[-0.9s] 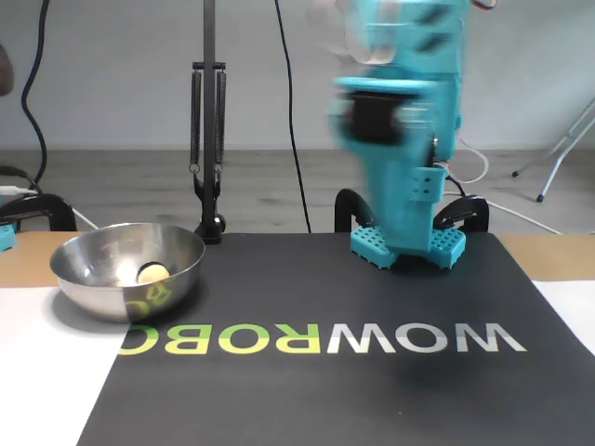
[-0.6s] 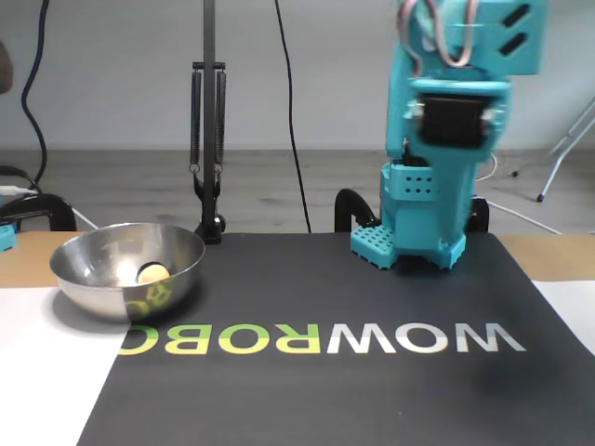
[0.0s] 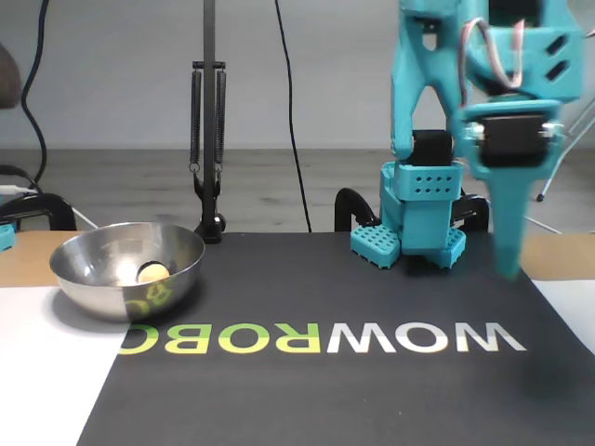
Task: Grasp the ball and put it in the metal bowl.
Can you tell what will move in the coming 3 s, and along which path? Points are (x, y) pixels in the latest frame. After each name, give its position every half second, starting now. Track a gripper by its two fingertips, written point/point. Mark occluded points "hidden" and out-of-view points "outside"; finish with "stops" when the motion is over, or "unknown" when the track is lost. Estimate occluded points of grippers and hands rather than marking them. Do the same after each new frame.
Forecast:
gripper: (507, 277)/(507, 277) (510, 239)/(510, 239) (482, 239)/(482, 238) (480, 259)/(480, 258) (465, 289)/(465, 289) stops

